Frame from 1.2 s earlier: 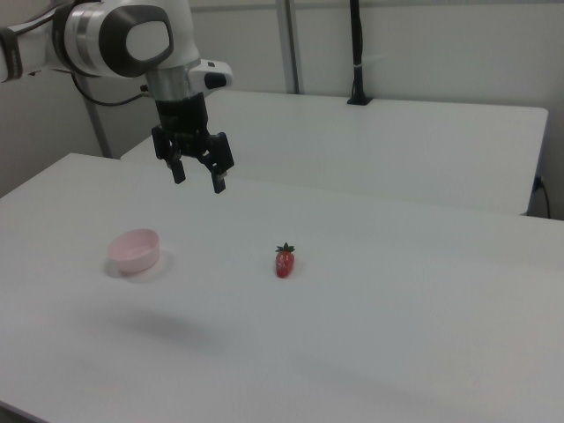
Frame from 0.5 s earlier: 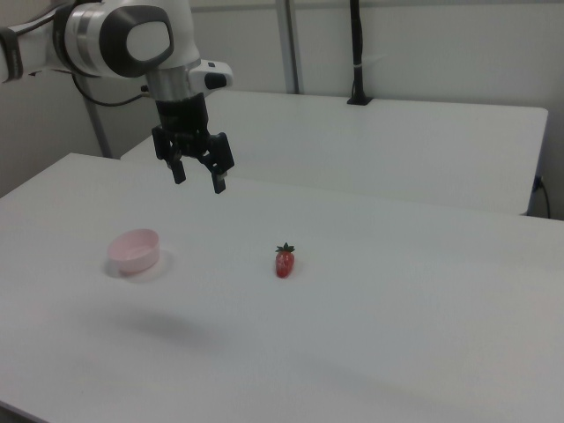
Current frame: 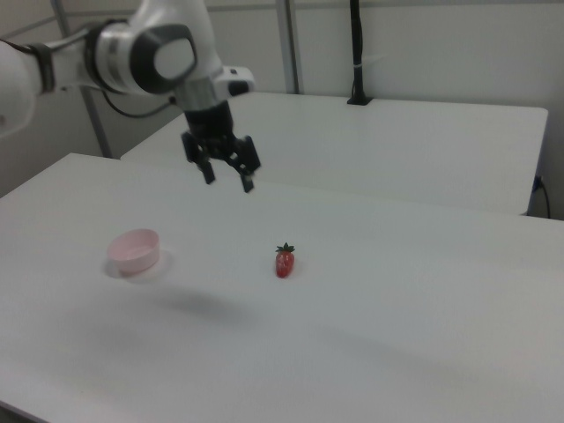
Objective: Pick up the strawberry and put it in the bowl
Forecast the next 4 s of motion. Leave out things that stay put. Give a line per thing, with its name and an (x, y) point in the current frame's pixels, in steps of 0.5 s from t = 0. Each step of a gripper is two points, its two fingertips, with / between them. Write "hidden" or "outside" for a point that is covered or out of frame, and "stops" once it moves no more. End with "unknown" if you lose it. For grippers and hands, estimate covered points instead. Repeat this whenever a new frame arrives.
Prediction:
red strawberry: (285, 262) (285, 262) (284, 261) (282, 261) (279, 255) (257, 236) (201, 242) (146, 249) (139, 251)
gripper: (248, 189)/(213, 182) (302, 229)/(269, 223) (306, 257)/(270, 257) (300, 266)/(274, 266) (294, 261)/(278, 261) (265, 228)/(249, 228) (175, 214)/(159, 214) (150, 236)/(128, 236) (162, 215)/(131, 215)

